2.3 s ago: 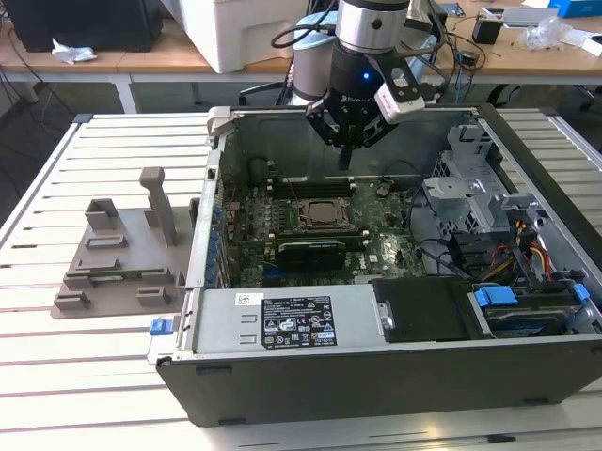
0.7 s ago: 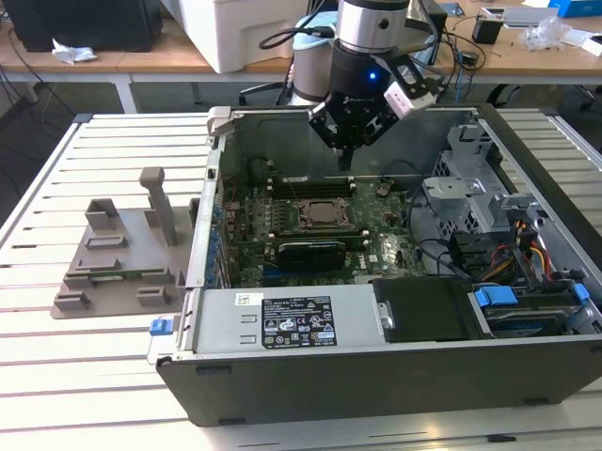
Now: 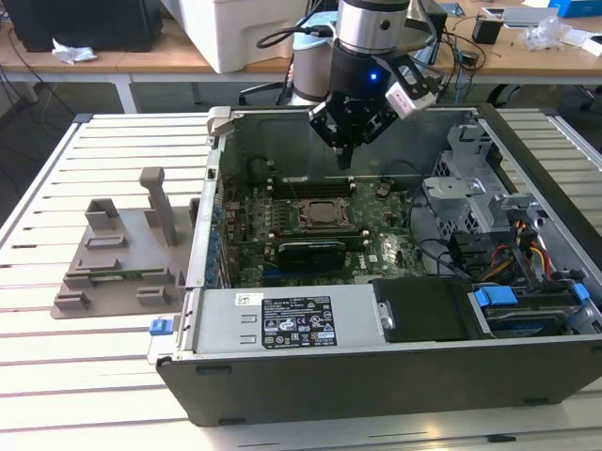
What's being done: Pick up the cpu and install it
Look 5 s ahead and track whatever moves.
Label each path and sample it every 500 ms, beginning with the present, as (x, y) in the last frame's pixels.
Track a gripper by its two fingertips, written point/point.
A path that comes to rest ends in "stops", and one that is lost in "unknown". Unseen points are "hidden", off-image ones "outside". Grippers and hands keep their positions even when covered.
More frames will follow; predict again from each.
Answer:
gripper: (343, 166)/(342, 166) (343, 166)/(342, 166) (337, 166)/(337, 166) (333, 166)/(332, 166) (327, 166)/(326, 166) (323, 166)/(322, 166) (318, 166)/(318, 166) (315, 167)/(315, 167) (309, 168)/(309, 168) (296, 166)/(296, 166) (283, 166)/(282, 166)

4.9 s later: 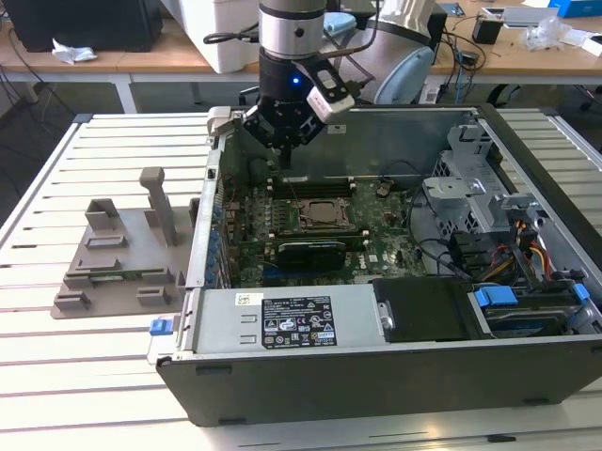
thin metal socket lever: (293, 190) (293, 190) (295, 189) (296, 187) (301, 186) (315, 190) stops
gripper: (285, 166)/(284, 166) (276, 169)/(276, 169) (279, 171)/(278, 171) (287, 171)/(287, 171) (294, 172)/(293, 172) (299, 174)/(299, 174) (304, 175)/(303, 175) (305, 181)/(305, 181) (307, 187)/(307, 187) stops

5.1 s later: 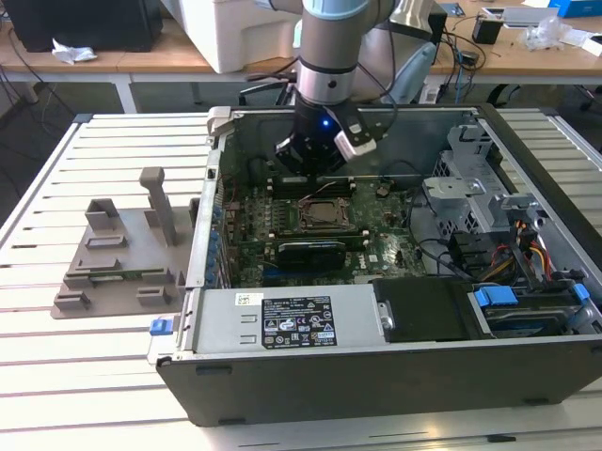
gripper: (309, 191)/(309, 191) (313, 191)/(313, 191) (322, 192)/(322, 192) (327, 193)/(327, 193) (330, 196)/(329, 196) (330, 197)/(330, 197) (330, 199)/(330, 199) (331, 199)/(331, 199) (332, 199)/(331, 199) (333, 197)/(332, 197) (334, 203)/(334, 203)

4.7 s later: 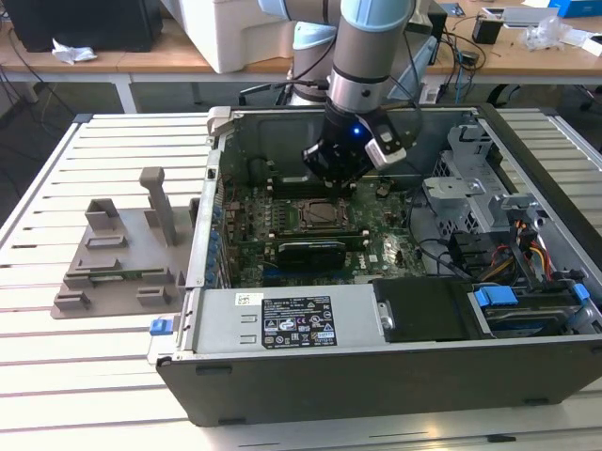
gripper: (333, 196)/(333, 196) (335, 208)/(335, 208) (337, 214)/(336, 214) (337, 208)/(337, 208) (338, 199)/(338, 199) (339, 191)/(339, 191) (339, 191)/(339, 191) (339, 191)/(339, 191) (340, 191)/(339, 191) (340, 195)/(340, 195) (340, 204)/(340, 204)

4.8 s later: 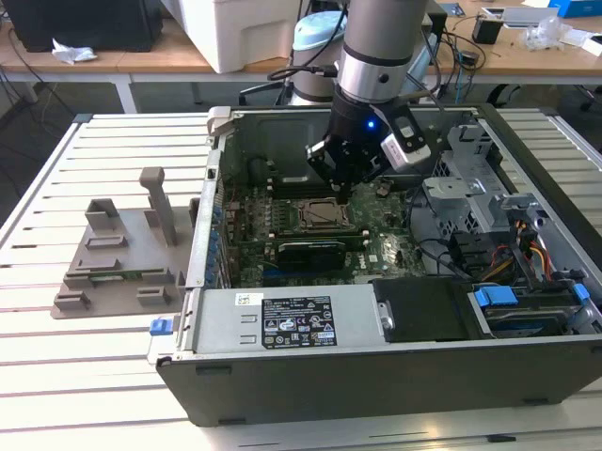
gripper: (341, 201)/(340, 201) (338, 208)/(337, 208) (325, 215)/(324, 215) (319, 220)/(319, 220) (315, 225)/(315, 225) (306, 232)/(305, 232) (297, 233)/(297, 233) (296, 231)/(296, 231) (296, 230)/(296, 230) (297, 229)/(296, 229) (297, 235)/(297, 235)

